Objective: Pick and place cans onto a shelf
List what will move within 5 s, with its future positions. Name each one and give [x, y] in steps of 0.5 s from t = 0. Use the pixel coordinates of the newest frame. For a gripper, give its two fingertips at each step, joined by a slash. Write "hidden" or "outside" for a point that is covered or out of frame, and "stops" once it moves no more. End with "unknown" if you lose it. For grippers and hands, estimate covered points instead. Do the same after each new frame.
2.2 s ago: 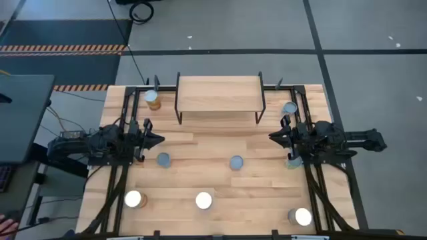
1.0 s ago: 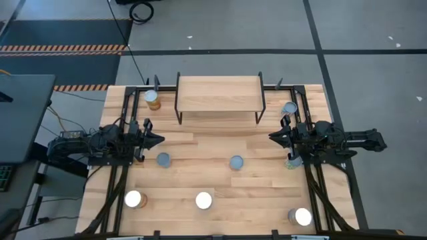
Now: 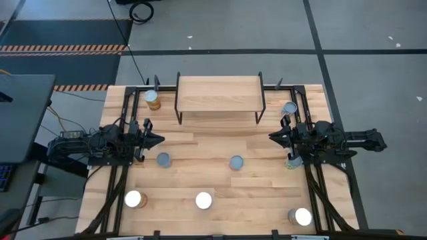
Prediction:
robot's right gripper: [269, 137]/[268, 134] [269, 137]/[269, 134] [282, 122]/[281, 120] [290, 87]/[290, 87] [278, 83]/[287, 88] [285, 95]/[297, 107] [284, 103]/[295, 115] [282, 101]/[291, 112] [283, 97]/[291, 105] [271, 64]/[282, 69] [237, 71]/[251, 70]

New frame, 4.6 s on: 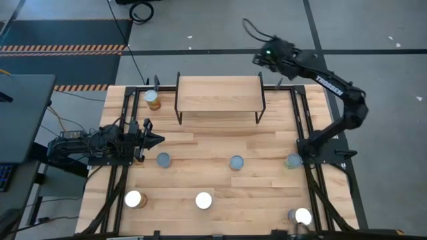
robot's right gripper: [261, 59]/[273, 63] [238, 76]/[251, 74] [242, 77]/[255, 75] [244, 79]/[257, 78] [244, 78]/[260, 77] [250, 71]/[266, 67] [246, 78]/[260, 76] [242, 78]/[256, 77] [238, 92]/[249, 82] [240, 167]/[239, 148] [238, 173]/[235, 156]

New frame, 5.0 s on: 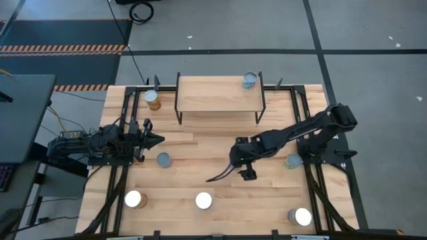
robot's right gripper: [238, 173]/[235, 156] [237, 171]/[235, 154] [239, 164]/[237, 152] [245, 106]/[254, 99] [245, 104]/[256, 99] [245, 101]/[259, 96] [241, 89]/[256, 85] [212, 119]/[220, 103] [200, 187]/[196, 166] [201, 216]/[196, 195] [205, 211]/[197, 192]

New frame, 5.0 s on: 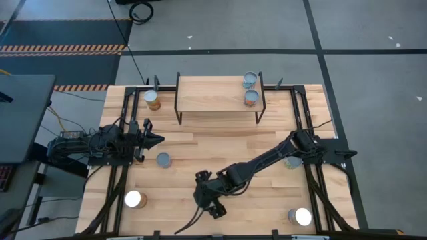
tall can with olive label: hidden hidden hidden [218, 97] [234, 73] [234, 74] [231, 76] stops
robot's right gripper: [205, 211]/[197, 192] [205, 209]/[197, 193] [191, 176]/[192, 160] [213, 98]/[222, 88] [227, 71]/[239, 64] [227, 76]/[238, 69] [224, 76]/[236, 69] [219, 68]/[231, 60] [226, 137]/[232, 121] [270, 209]/[276, 189] [304, 225]/[305, 202]

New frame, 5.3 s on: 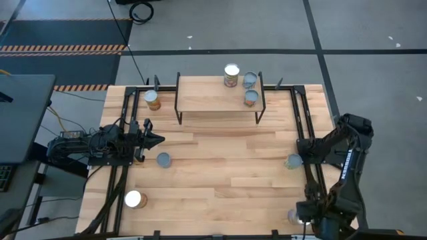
tall can with grey-blue label: [300, 217] [300, 217] [292, 212] [285, 208] [261, 168] [232, 120] [229, 98] [230, 89] [231, 92] stops
robot's right gripper: [313, 224]/[308, 202] [310, 227]/[303, 206] [307, 225]/[299, 206] [301, 215]/[290, 201] [254, 174]/[244, 161] [233, 124]/[232, 110] [233, 99]/[235, 85] [236, 100]/[238, 88] [234, 100]/[237, 86] [231, 98]/[234, 84] [230, 99]/[233, 85]

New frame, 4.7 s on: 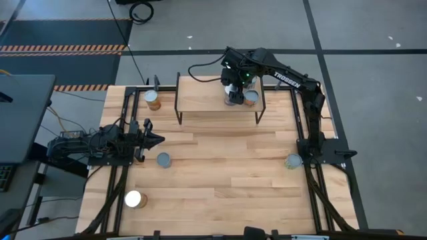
robot's left gripper: [165, 139]/[165, 140] [165, 139]/[165, 140] [165, 139]/[164, 140] [158, 134]/[158, 134] [165, 136]/[164, 136] [156, 183]/[156, 184] [126, 210]/[132, 218] [120, 201]/[131, 216] [118, 203]/[124, 220] [133, 195]/[138, 211] [141, 190]/[146, 206]
robot's right gripper: [231, 98]/[233, 84] [230, 99]/[234, 85] [228, 93]/[233, 78] [226, 91]/[234, 77] [230, 103]/[237, 88] [249, 112]/[254, 94] [257, 134]/[257, 113] [263, 150]/[261, 129] [263, 149]/[261, 128] [261, 146]/[259, 124] [259, 140]/[258, 120]

